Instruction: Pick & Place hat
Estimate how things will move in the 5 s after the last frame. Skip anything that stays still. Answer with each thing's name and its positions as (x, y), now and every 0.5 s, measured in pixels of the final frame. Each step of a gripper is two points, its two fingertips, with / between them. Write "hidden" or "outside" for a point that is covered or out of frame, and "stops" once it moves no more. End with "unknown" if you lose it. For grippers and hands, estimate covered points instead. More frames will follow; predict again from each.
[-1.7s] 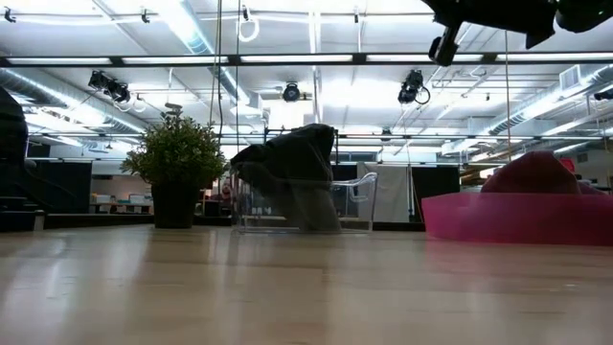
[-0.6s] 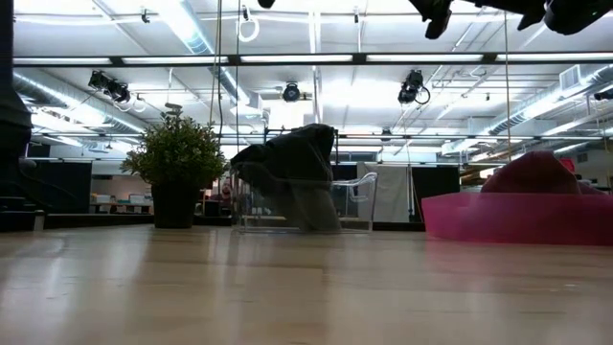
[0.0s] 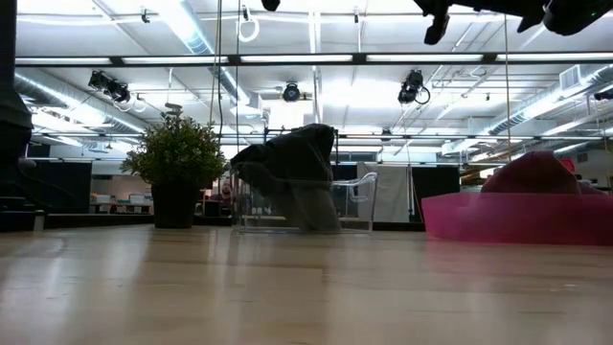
black baseball cap: hidden hidden hidden (397, 2) (388, 6) (372, 13) (357, 20) (354, 21) (352, 20) (345, 28) (328, 52)
robot's left gripper: outside outside outside outside outside outside outside outside outside (333, 9)/outside (338, 1)/(338, 1)
robot's right gripper: outside outside outside outside (417, 16)/(417, 16) (407, 26)/(407, 26) (402, 24)/(402, 25) (402, 26)/(402, 26) (402, 23)/(402, 24) (402, 22)/(402, 23) (404, 10)/(403, 28)

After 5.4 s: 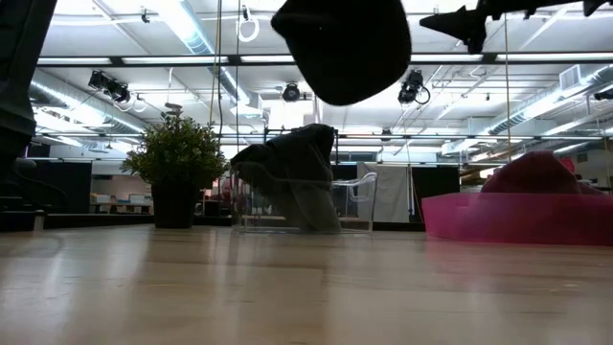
black baseball cap: (345, 40) (342, 45) (362, 24) (359, 9) (357, 4) (352, 2) (360, 0) (356, 1) hidden (352, 12) (350, 37)
robot's right gripper: outside/(416, 22) outside/(430, 27) (432, 20)/(439, 61) outside/(390, 35) outside/(380, 3) outside/(380, 8) outside outside outside outside outside/(412, 30)

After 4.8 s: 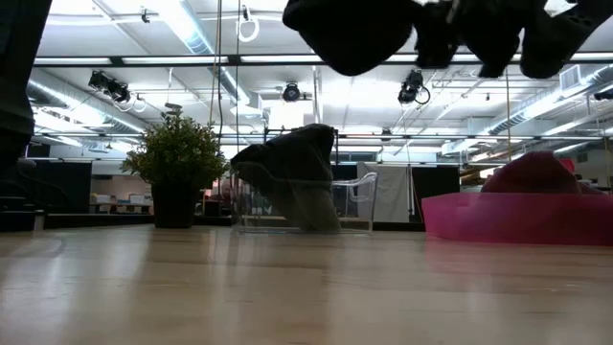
black baseball cap: (351, 24) (349, 56) (349, 94) (337, 115) (325, 135) (313, 156) (323, 171) (328, 173) stops
robot's left gripper: outside outside (366, 48)/(366, 48) (342, 85)/(341, 85) (320, 101)/(319, 101) (323, 99)/(323, 99) (337, 140)/(336, 140) (338, 138)/(335, 141) (336, 104)/(329, 112) (305, 69)/(306, 71) (350, 51)/(350, 50)
robot's right gripper: outside outside/(412, 48) outside/(403, 50) outside/(400, 54) (412, 0)/(399, 55) outside/(399, 54) outside/(399, 53) outside/(399, 53) outside/(401, 48) outside/(402, 47) outside/(405, 46)

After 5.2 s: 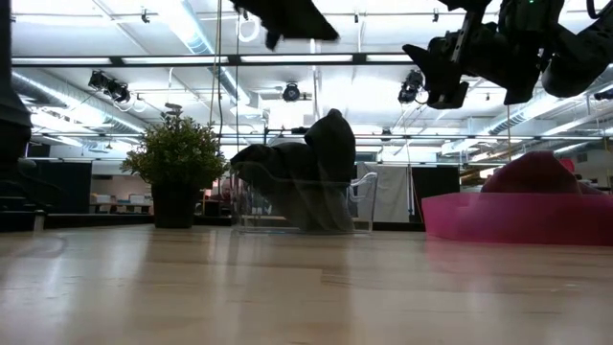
robot's left gripper: (340, 39)/(340, 39) outside outside (165, 2)/(165, 2) (174, 45)/(174, 45) (170, 88)/(170, 88) stops
robot's right gripper: outside/(406, 45) outside/(406, 46) (417, 1)/(405, 57) (413, 4)/(403, 60) (409, 12)/(401, 67) (403, 25)/(399, 79) (408, 18)/(400, 57) outside outside outside (543, 0)/(542, 1)

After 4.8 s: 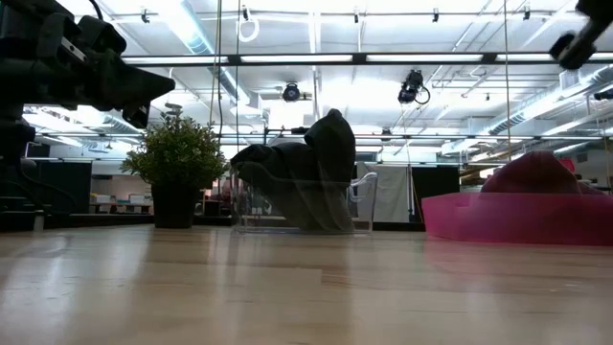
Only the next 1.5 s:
robot's right gripper: outside (528, 38)/(527, 39) (513, 84)/(512, 84) (510, 84)/(508, 87)

